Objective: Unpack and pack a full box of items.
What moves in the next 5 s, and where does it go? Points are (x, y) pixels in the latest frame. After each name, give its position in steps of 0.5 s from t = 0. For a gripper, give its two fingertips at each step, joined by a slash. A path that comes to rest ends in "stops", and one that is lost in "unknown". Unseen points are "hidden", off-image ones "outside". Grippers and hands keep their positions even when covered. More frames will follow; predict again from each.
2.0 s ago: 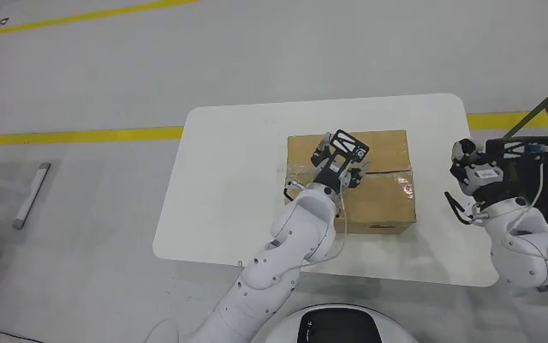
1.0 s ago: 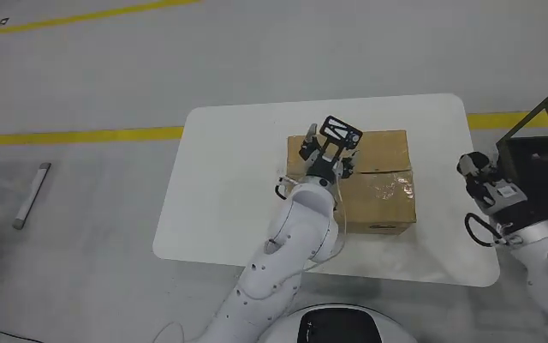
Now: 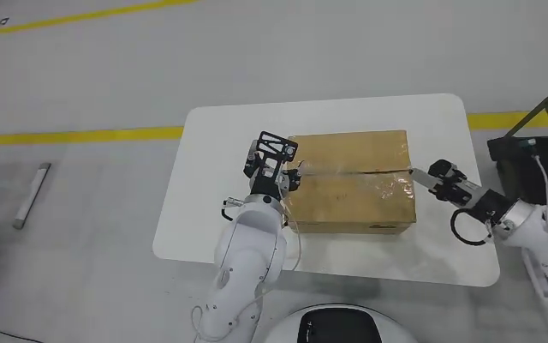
clear packing tape strip: (356, 177) (353, 176) (349, 176) (344, 177) (348, 174) (351, 172) (353, 170) stops
robot's left gripper: (248, 144)/(306, 165) (248, 144)/(306, 165) (246, 146)/(303, 166) (237, 148)/(295, 167) (241, 147)/(299, 165) (250, 146)/(307, 166) (268, 141)/(314, 157) (307, 152)/(318, 156) (316, 158)/(323, 161) (318, 163)/(324, 166) (314, 160)/(328, 168)
robot's right gripper: (409, 174)/(432, 169) (393, 170)/(408, 174) (366, 200)/(398, 170) (365, 209)/(406, 167) (373, 192)/(418, 153) (379, 185)/(425, 146) (392, 172)/(412, 154) (401, 169)/(411, 161) (410, 166)/(410, 165) (419, 167)/(419, 167) (427, 149)/(428, 148)

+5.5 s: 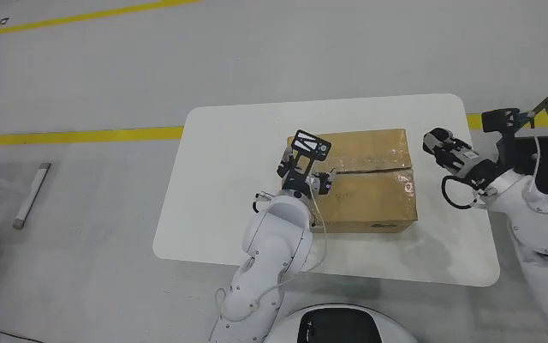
robot's left gripper: (283, 148)/(337, 173) (270, 149)/(326, 170) (262, 148)/(318, 167) (263, 147)/(319, 166) (245, 149)/(302, 164) (248, 150)/(305, 165) (247, 150)/(304, 165) (250, 152)/(306, 167) (268, 149)/(305, 159) (285, 151)/(291, 152) (299, 154)/(299, 155)
robot's right gripper: (423, 135)/(423, 135) (389, 134)/(390, 134) (379, 150)/(379, 150) (382, 138)/(382, 138) (360, 157)/(374, 147) (357, 183)/(382, 155) (363, 162)/(367, 157) (371, 159)/(371, 159) (371, 162)/(371, 161) (369, 159)/(369, 159) (375, 167)/(376, 167)

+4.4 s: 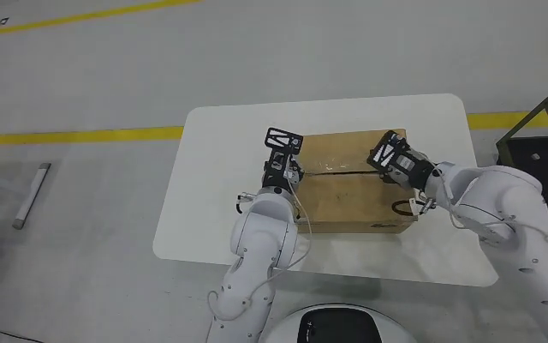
robot's left gripper: (283, 150)/(293, 153) (294, 153)/(295, 154) (310, 161)/(311, 161) (311, 167)/(311, 167) (310, 167)/(311, 167) (312, 166)/(313, 166) (277, 154)/(325, 172) (226, 159)/(285, 170) (228, 162)/(286, 173) (233, 159)/(290, 173) (233, 159)/(291, 173)
robot's right gripper: (370, 155)/(371, 155) (375, 167)/(375, 166) (375, 170)/(375, 169) (375, 171)/(375, 170) (391, 170)/(406, 150) (446, 145)/(461, 134) (435, 130)/(435, 129) (355, 151)/(355, 151) (333, 162)/(334, 162) (354, 164)/(354, 163) (379, 162)/(380, 161)

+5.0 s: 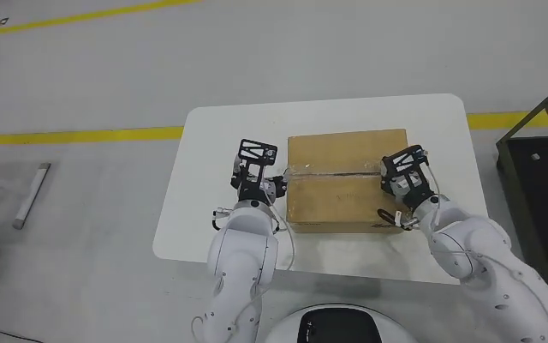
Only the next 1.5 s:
robot's left gripper: (233, 159)/(291, 173) (239, 158)/(297, 174) (259, 148)/(320, 173) (238, 164)/(301, 179)
robot's right gripper: (379, 162)/(380, 161) (412, 157)/(412, 157) (463, 150)/(464, 150) (502, 172)/(503, 172)

